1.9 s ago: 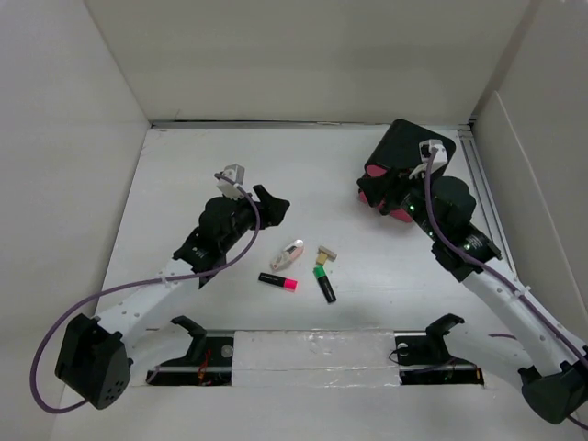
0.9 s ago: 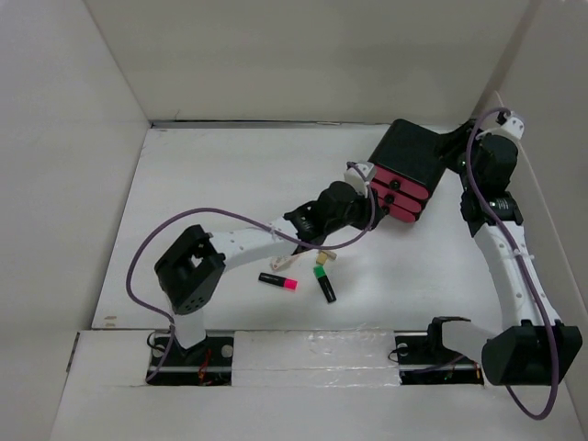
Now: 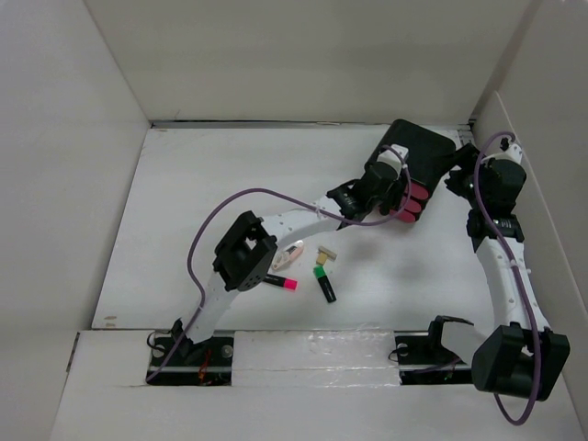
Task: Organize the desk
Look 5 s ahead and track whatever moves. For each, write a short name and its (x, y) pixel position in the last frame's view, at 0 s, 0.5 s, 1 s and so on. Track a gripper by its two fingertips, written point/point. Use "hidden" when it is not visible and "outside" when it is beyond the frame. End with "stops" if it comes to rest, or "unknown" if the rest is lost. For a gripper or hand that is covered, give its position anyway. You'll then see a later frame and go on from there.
pink drawer with black knob: (403, 169) (403, 169) (401, 173) (398, 179) (395, 185) stops
robot's left gripper: (384, 188)/(401, 195) (393, 183)/(402, 188) (391, 186)/(399, 189) (384, 194)/(392, 198) (380, 200)/(387, 203) (365, 197)/(387, 207) (332, 181)/(354, 187) (308, 248)/(319, 252) (321, 258)/(333, 264) (317, 257)/(329, 262) (319, 253)/(324, 255)
robot's right gripper: (434, 158)/(450, 170) (432, 160)/(445, 169) (428, 177)/(428, 177) (416, 182)/(416, 182) (412, 182)/(412, 182) (408, 178)/(409, 178) (404, 166)/(410, 169) (390, 171)/(390, 171) (380, 174)/(383, 174) stops

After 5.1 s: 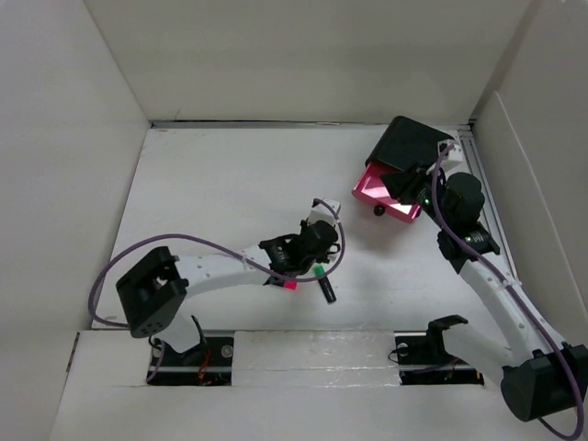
robot's left gripper: (322, 242)/(327, 244) (368, 183)/(374, 184) (388, 182)/(394, 185) (375, 178)/(397, 187) (352, 223)/(354, 224) (366, 228)/(368, 229) (352, 236)/(356, 237) (320, 240)/(336, 242) (317, 246)/(335, 248) (321, 248)/(337, 250) (326, 245)/(332, 245)
robot's right gripper: (382, 174)/(386, 174) (446, 181)/(446, 181) (433, 180)/(433, 180) (428, 180)/(428, 180) (397, 210)/(397, 210) (399, 224)/(399, 224) (396, 229)/(396, 229) (390, 229)/(396, 230) (388, 230)/(394, 230) (384, 230)/(390, 229) (381, 230)/(387, 229)

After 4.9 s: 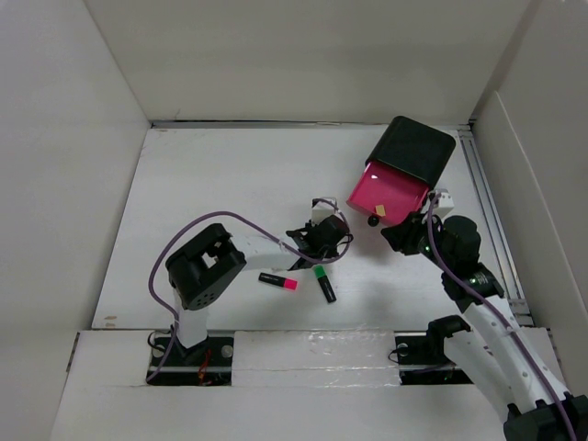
pink drawer with black knob: (389, 194) (389, 194) (389, 194) (389, 194) (389, 194) (389, 194) (389, 194) (389, 193) (391, 192) (393, 189) (397, 182)
robot's left gripper: (326, 245)/(332, 245) (326, 245)/(332, 246) (328, 246)/(332, 247) (335, 212)/(339, 213) (383, 180)/(387, 181) (381, 175)/(400, 180) (350, 204)/(352, 204) (359, 225)/(372, 230) (370, 223)/(382, 227) (372, 224)/(380, 227) (379, 207)/(387, 210)
robot's right gripper: (382, 230)/(388, 229) (381, 230)/(387, 230) (381, 230)/(387, 229) (389, 225)/(389, 225) (395, 223)/(395, 223) (395, 224)/(395, 224) (396, 223)/(396, 223) (391, 222)/(399, 222) stops

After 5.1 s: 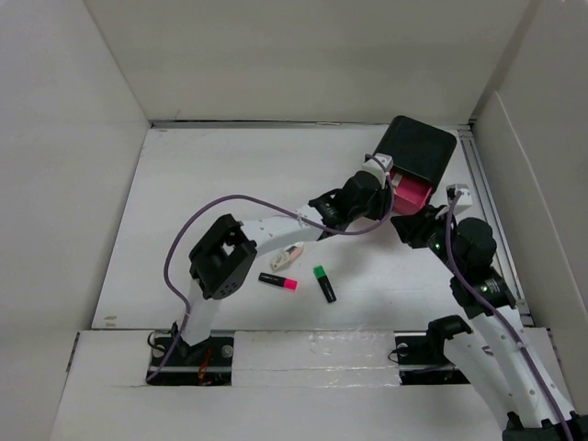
pink drawer with black knob: (398, 180) (402, 172) (405, 165) (406, 163) (406, 163) (406, 163) (406, 163) (406, 163) (406, 163) (404, 162) (401, 160)
pink drawer with black knob: hidden hidden (400, 179) (401, 177) (401, 177) (401, 177) (401, 177) (401, 177) (399, 179) (395, 184) (386, 193)
robot's left gripper: (383, 202)/(391, 205) (388, 190)/(396, 193) (392, 181)/(400, 183) (385, 176)/(404, 182) (375, 178)/(390, 182) (380, 194)/(395, 199) (390, 185)/(404, 191) (389, 186)/(400, 190) (389, 192)/(396, 195) (381, 199)/(389, 202) (370, 209)/(377, 213)
robot's right gripper: (392, 217)/(397, 217) (400, 207)/(400, 207) (403, 201)/(403, 201) (404, 200)/(404, 200) (401, 197)/(401, 197) (400, 197)/(403, 197) (402, 197)/(406, 197) (402, 197)/(406, 197) (401, 198)/(404, 198) (398, 199)/(402, 199) (396, 201)/(399, 202)

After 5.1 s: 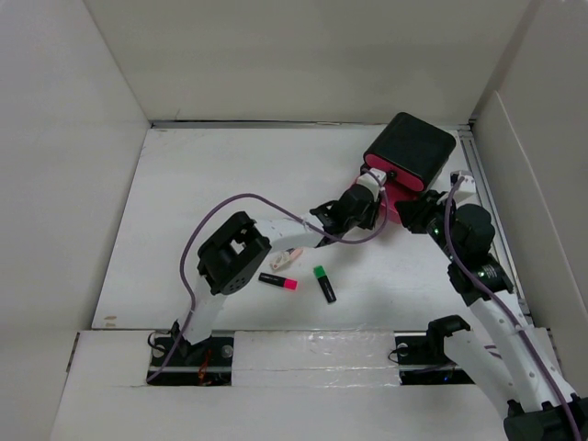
pale pink mini stapler: (293, 251) (293, 251) (293, 251) hidden hidden hidden hidden hidden hidden (368, 206) (368, 206)
robot's left gripper: (369, 210)/(376, 214) (363, 213)/(371, 216) (342, 207)/(368, 215) (318, 212)/(340, 218) (281, 242)/(310, 249) (287, 248)/(304, 253) (304, 231)/(313, 234) (358, 181)/(367, 183) (369, 186)/(378, 189) (364, 189)/(380, 195) (349, 193)/(362, 197)

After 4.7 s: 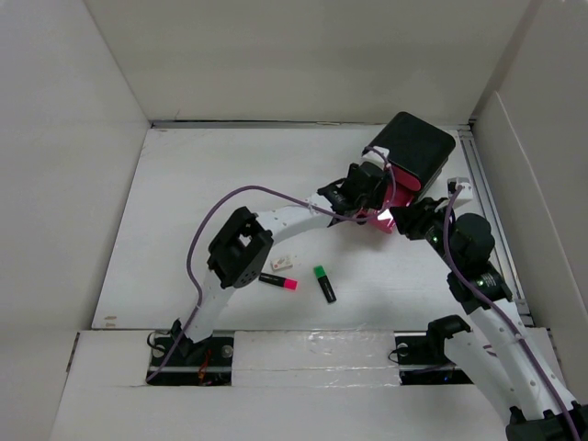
small white staple box: (281, 264) (281, 264) hidden hidden hidden hidden hidden (380, 218) stops
robot's left gripper: (363, 190)/(379, 196) (317, 202)/(337, 206) (277, 256)/(301, 262) (271, 257)/(297, 263) (267, 261)/(292, 266) (279, 260)/(294, 263) (346, 201)/(361, 204) (353, 203)/(380, 210) (344, 233)/(365, 241) (355, 220)/(366, 224) (356, 219)/(364, 222)

